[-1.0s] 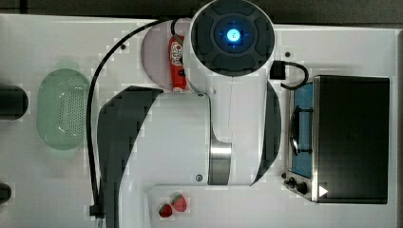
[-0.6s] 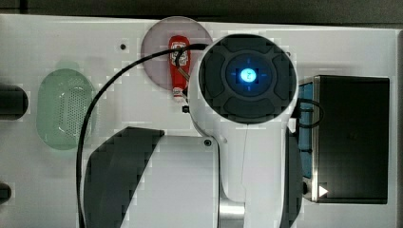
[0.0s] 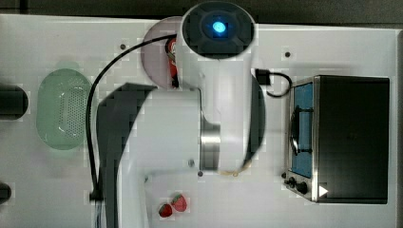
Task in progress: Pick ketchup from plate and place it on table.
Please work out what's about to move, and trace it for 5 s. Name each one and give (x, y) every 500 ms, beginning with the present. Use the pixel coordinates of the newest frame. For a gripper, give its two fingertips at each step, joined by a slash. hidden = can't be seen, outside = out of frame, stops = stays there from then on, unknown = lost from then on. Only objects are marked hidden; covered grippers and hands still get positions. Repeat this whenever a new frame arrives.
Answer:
red ketchup bottle: (179, 66) hidden hidden hidden hidden hidden hidden (179, 61) (203, 67) (218, 104) (211, 139)
gripper: (220, 122)/(189, 95) (202, 103)/(173, 89) (197, 89)/(169, 81) (195, 76)/(169, 72) (192, 74)/(168, 73) (187, 66)/(169, 65) (188, 64)/(170, 63) (187, 61)/(168, 58) (217, 56)/(193, 49) (235, 108)/(215, 100) (225, 147)/(208, 141)

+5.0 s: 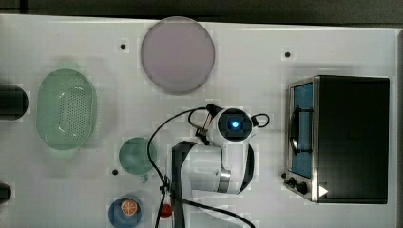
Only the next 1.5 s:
gripper: (225, 145)/(208, 139) (223, 147)/(203, 139) (225, 140)/(200, 130) (233, 109)/(205, 84)

